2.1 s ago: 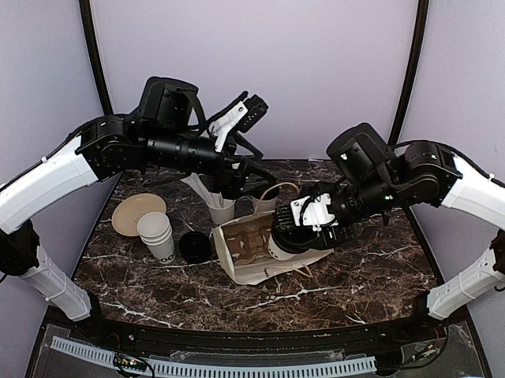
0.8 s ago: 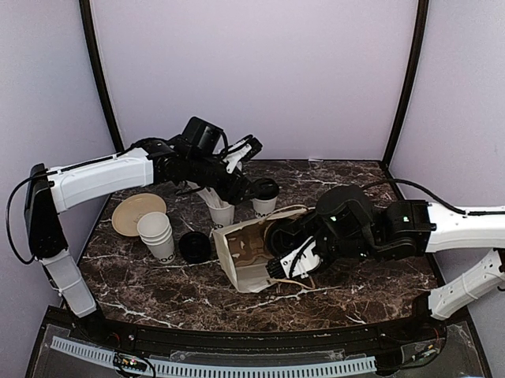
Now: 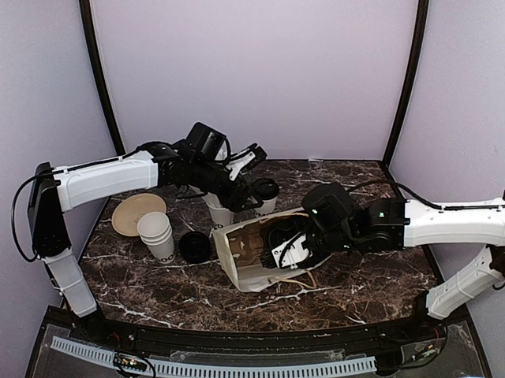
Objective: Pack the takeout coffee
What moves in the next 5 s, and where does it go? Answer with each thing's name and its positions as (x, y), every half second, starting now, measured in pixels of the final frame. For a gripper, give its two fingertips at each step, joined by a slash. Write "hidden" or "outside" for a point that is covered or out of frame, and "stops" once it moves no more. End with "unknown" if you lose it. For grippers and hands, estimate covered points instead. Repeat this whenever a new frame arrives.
cream paper bag: (267, 250) (267, 247) (267, 245) (266, 242) (265, 241) (262, 246) (262, 247) (261, 242) (262, 235) (269, 229) (271, 227)
brown cardboard cup carrier: (263, 244) (262, 243) (262, 243) (262, 243) (261, 250) (258, 260) (258, 262) (259, 260) (260, 254) (266, 247) (267, 247)
white coffee cup with black lid: (281, 238) (278, 236) (276, 234) (275, 234) (275, 239) (274, 250) (276, 250) (277, 244) (279, 238) (284, 235) (286, 235)
robot's left gripper: (252, 191)/(262, 205) (256, 198)/(265, 211) (256, 200)/(265, 213) (256, 201)/(264, 214) (256, 204)/(264, 216) (253, 204)/(261, 215) (242, 189)/(251, 200) (227, 159)/(236, 173) (231, 169)/(235, 182) (246, 181)/(248, 190) (253, 182)/(253, 182)
robot's right gripper: (289, 251)/(280, 226) (286, 244)/(278, 219) (281, 244)/(274, 220) (280, 245)/(273, 221) (276, 248)/(268, 223) (274, 259)/(265, 235) (277, 263)/(272, 239) (272, 253)/(269, 232) (273, 249)/(271, 218) (276, 249)/(272, 218) (281, 246)/(271, 215)

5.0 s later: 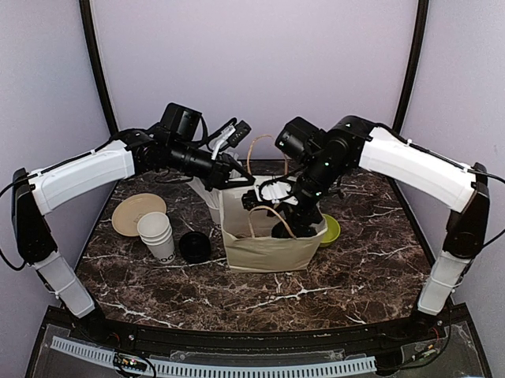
cream paper bag: (271, 227) (273, 226) (288, 272) (295, 284) (293, 252) (285, 237) (290, 237) (297, 256) (300, 285) (300, 300) (307, 264)
brown cardboard cup carrier: (267, 247) (267, 244) (280, 264) (285, 273) (284, 264) (281, 263) (284, 266) (287, 272) (289, 283) (292, 288) (298, 272)
white coffee cup with black lid: (286, 235) (287, 229) (304, 270) (310, 282) (307, 262) hidden hidden hidden (314, 290) (316, 298) (320, 272)
robot's left gripper: (253, 182)/(253, 182) (256, 183)/(256, 183) (273, 236)/(273, 237) (277, 252)/(277, 254) (273, 218)/(273, 219) (272, 197)/(272, 198) (278, 196)/(278, 196) (278, 203)/(278, 204) (283, 255)/(283, 256) (286, 275)/(286, 277) (303, 238)/(303, 239)
robot's right gripper: (281, 246)/(271, 215) (289, 213)/(279, 172) (355, 174)/(361, 135) (354, 184)/(360, 147) (340, 188)/(345, 158) (345, 171)/(347, 142) (334, 207)/(325, 181) (355, 184)/(353, 154) (361, 177)/(365, 155) (357, 183)/(359, 164) (357, 188)/(360, 169)

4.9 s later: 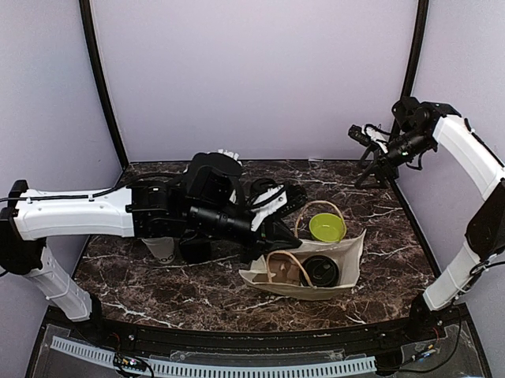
cream paper bag: (306, 266) (309, 254) (311, 245) (311, 239) stops
white coffee cup with black lid: (320, 272) hidden hidden (327, 252) hidden hidden hidden hidden hidden hidden hidden
white coffee cup with black lid: (264, 199) (264, 199) (264, 199) (264, 199) (264, 199) (264, 199) (264, 199) (264, 199) (264, 199) (266, 196) (269, 185)
robot's left gripper: (299, 245)/(299, 246) (316, 217)/(317, 218) (307, 200)/(312, 204) (273, 161)/(286, 175) (257, 126)/(274, 137) (264, 148)/(282, 163) (268, 168)/(286, 186) (265, 173)/(283, 189) (262, 177)/(281, 192) (265, 180)/(280, 191) (272, 171)/(287, 184)
robot's right gripper: (357, 186)/(359, 167) (363, 187)/(365, 169) (365, 185)/(369, 167) (364, 182)/(369, 165) (361, 180)/(366, 166) (360, 182)/(365, 169) (359, 184)/(364, 172) (359, 185)/(363, 174) (358, 187)/(363, 176) stops

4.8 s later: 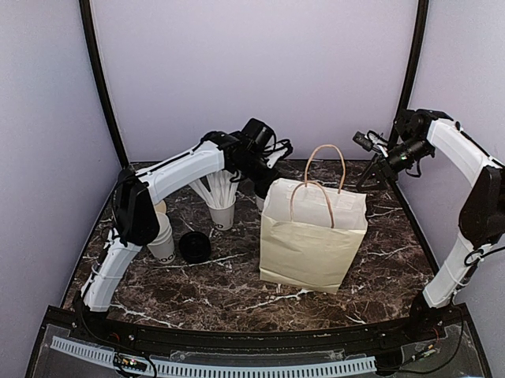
white coffee cup with black lid: (267, 194) (273, 166) (245, 190) (226, 251) (229, 257) (230, 262) (230, 262) (230, 262) (230, 263) (224, 235) (234, 224)
robot's left gripper: (269, 178)/(283, 190) (270, 144)/(287, 159) (236, 157)/(254, 175) (226, 224)/(242, 242) (227, 233)/(242, 249) (225, 234)/(245, 257) (223, 231)/(240, 253) (224, 238)/(239, 260) (225, 241)/(238, 260) (218, 217)/(233, 237) (205, 163)/(225, 180)
robot's right gripper: (358, 189)/(362, 178) (358, 189)/(362, 178) (358, 186)/(362, 175) (359, 192)/(362, 180) (358, 192)/(362, 180) (356, 193)/(359, 181) (355, 195)/(358, 183) (356, 201)/(359, 189) (357, 198)/(359, 186) (359, 159)/(359, 149) (331, 158)/(331, 154)

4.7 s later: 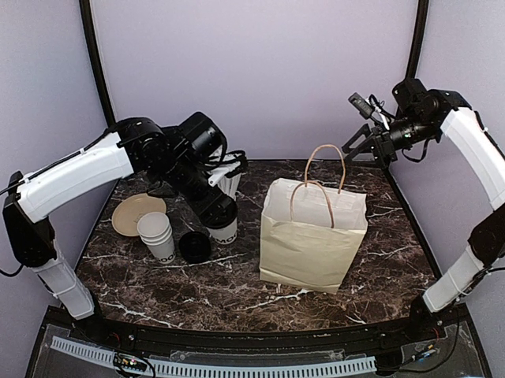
cream paper bag: (311, 235) (311, 239) (312, 243) (312, 246) (316, 263) (312, 281) (312, 286) (311, 287) (308, 285) (304, 286) (299, 284)
brown cardboard cup carrier: hidden hidden hidden (298, 262) (301, 272) hidden hidden (305, 276) (303, 274) stops
white coffee cup with black lid: hidden hidden hidden (325, 259) (325, 272) (325, 278) (325, 281) (325, 282) (323, 282) (321, 285) (317, 285)
white coffee cup with black lid: (222, 222) (246, 226) (270, 229) (294, 233) hidden hidden hidden hidden hidden hidden hidden
robot's left gripper: (210, 198)/(228, 217) (206, 136)/(228, 152) (255, 140)/(269, 166) (277, 202)/(288, 241) (299, 232)/(305, 273) (310, 260)/(308, 300) (301, 264)/(295, 300) (305, 273)/(296, 307) (296, 260)/(289, 294) (291, 270)/(282, 301) (285, 265)/(276, 296)
robot's right gripper: (346, 162)/(345, 150) (322, 157)/(322, 157) (322, 167)/(322, 166) (330, 185)/(330, 185) (336, 212)/(336, 211) (331, 247)/(331, 246) (327, 243)/(327, 242) (314, 228)/(314, 228) (312, 227)/(312, 226) stops

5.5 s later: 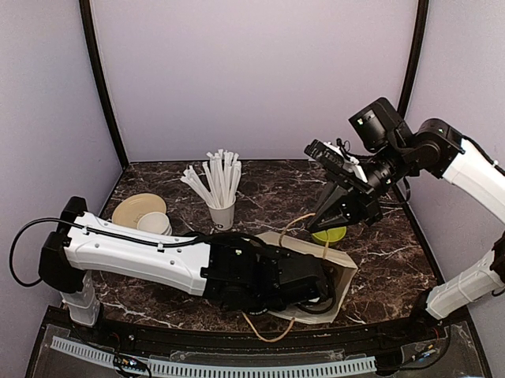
cream paper bag: (297, 277) (296, 276) (295, 275) (295, 274) (293, 274) (291, 278) (293, 287) (293, 296) (290, 293) (290, 283) (290, 268)
brown cardboard cup carrier: (298, 271) hidden hidden hidden hidden hidden hidden (299, 281) (298, 280) (296, 276) (295, 268)
white coffee cup with black lid: (316, 282) (316, 281) (316, 280) (315, 279) (314, 279) (311, 280) (311, 285) (310, 293) (309, 293) (309, 287) (308, 274)
robot's left gripper: (287, 255)/(280, 286) (287, 250)/(281, 281) (286, 250)/(281, 280) (286, 249)/(282, 278) (284, 249)/(280, 278) (281, 249)/(276, 279) (281, 250)/(276, 280) (280, 258)/(274, 290) (277, 263)/(271, 294) (276, 258)/(271, 288) (276, 244)/(273, 274)
robot's right gripper: (308, 229)/(308, 228) (330, 217)/(314, 196) (333, 173)/(332, 167) (295, 205)/(298, 201) (280, 225)/(284, 221) (277, 237)/(280, 233) (273, 249)/(274, 247) (268, 264)/(269, 263) (266, 257)/(269, 254) (272, 231)/(278, 227) (302, 202)/(309, 198)

